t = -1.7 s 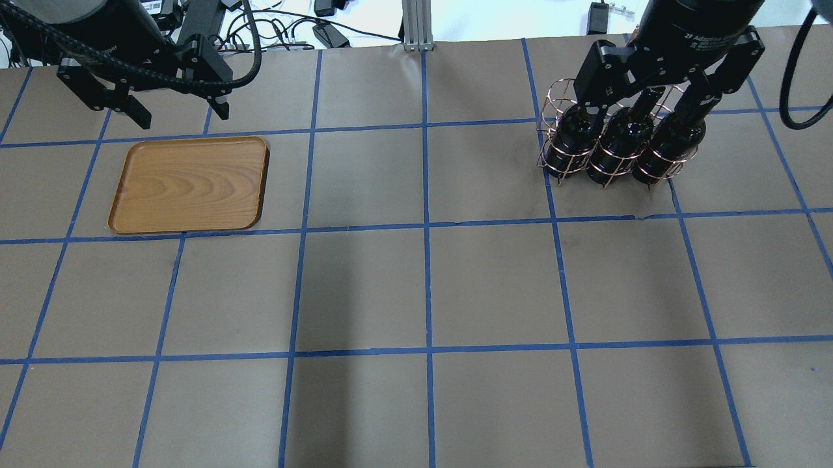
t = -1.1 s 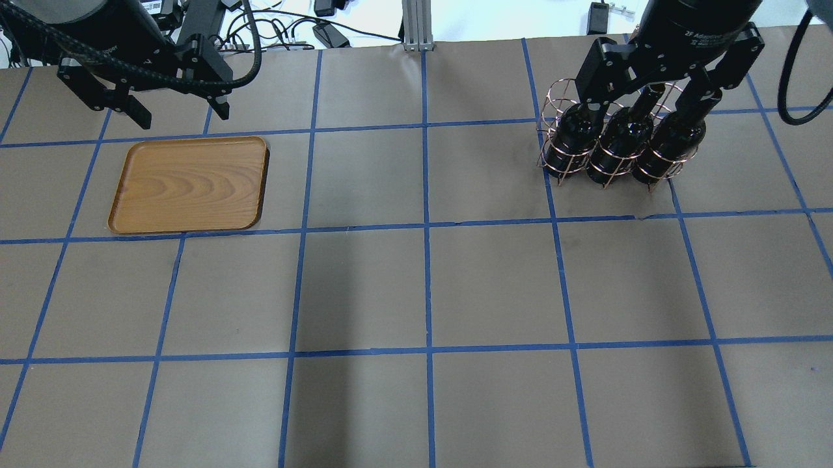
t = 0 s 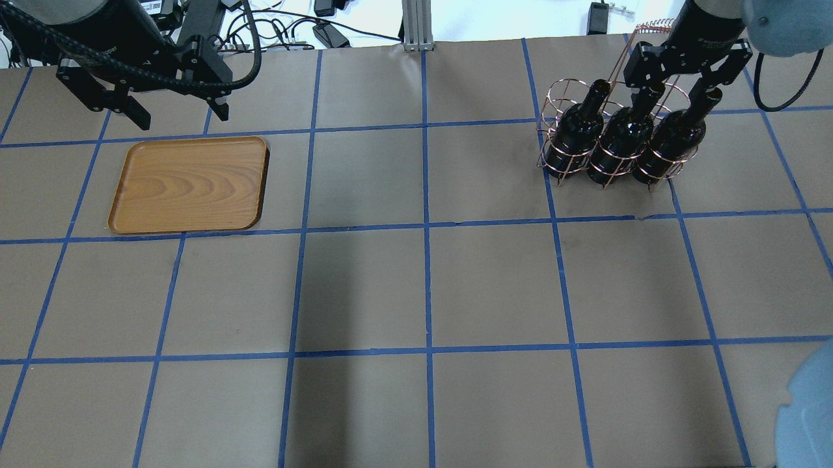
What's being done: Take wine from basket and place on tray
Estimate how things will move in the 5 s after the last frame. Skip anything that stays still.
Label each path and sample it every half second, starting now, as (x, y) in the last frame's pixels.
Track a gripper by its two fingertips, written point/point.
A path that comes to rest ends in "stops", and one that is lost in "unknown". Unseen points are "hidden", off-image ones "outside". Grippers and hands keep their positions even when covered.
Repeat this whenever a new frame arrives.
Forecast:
dark wine bottle: (623, 138) (623, 138) (623, 138) (624, 136) (631, 122) (657, 96) (591, 122) (517, 153) (454, 182) (400, 209) (399, 215)
robot's right gripper: (638, 100)/(692, 100) (630, 104)/(676, 104) (633, 106)/(662, 105) (637, 106)/(657, 106) (648, 87)/(668, 86) (685, 50)/(710, 49) (633, 69)/(660, 68) (490, 111)/(515, 113) (404, 154)/(426, 156) (383, 180)/(404, 182) (383, 187)/(403, 189)

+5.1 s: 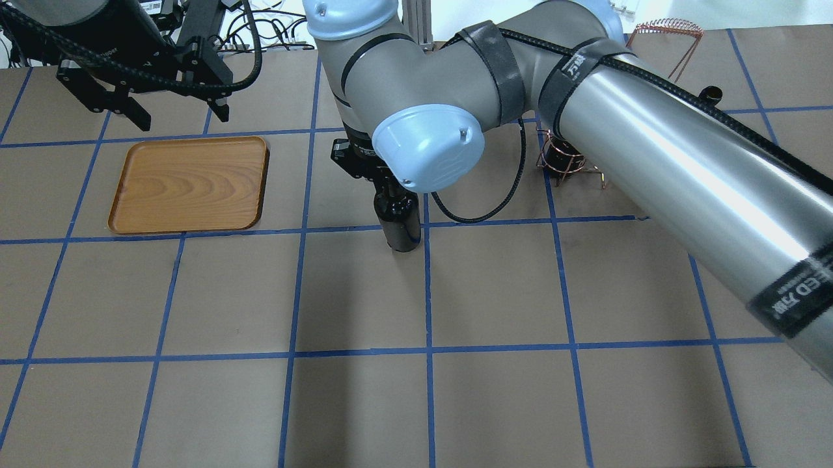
dark wine bottle: (398, 213) (398, 213) (398, 213) (398, 213) (398, 213) (398, 213) (393, 209) (323, 175) (223, 154) (183, 150) (168, 152)
robot's left gripper: (151, 124)/(223, 115) (149, 125)/(222, 115) (160, 128)/(231, 119) (247, 132)/(311, 122) (344, 162)/(403, 154) (366, 178)/(420, 172) (381, 183)/(402, 181) (305, 143)/(326, 141) (176, 116)/(197, 114) (116, 113)/(136, 113) (114, 118)/(132, 118)
robot's right gripper: (382, 185)/(402, 187) (371, 176)/(411, 179) (385, 143)/(448, 146) (517, 104)/(588, 97) (605, 104)/(683, 92) (601, 115)/(676, 104) (572, 121)/(648, 113) (572, 123)/(648, 115) (575, 125)/(651, 115) (573, 129)/(648, 119) (576, 141)/(651, 132)

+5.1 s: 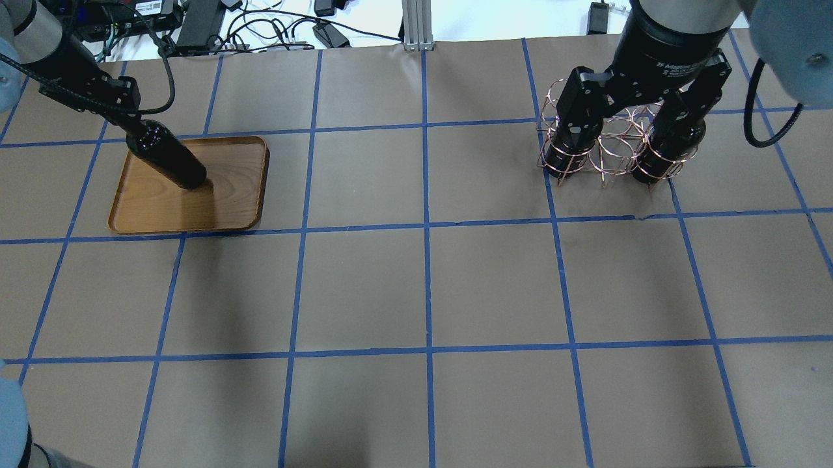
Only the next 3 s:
robot's left gripper: (115, 119)/(133, 120) (105, 122)/(139, 123) (74, 121)/(131, 121) (96, 144)/(168, 137) (200, 149)/(272, 145) (200, 117)/(271, 115) (200, 115)/(271, 112)

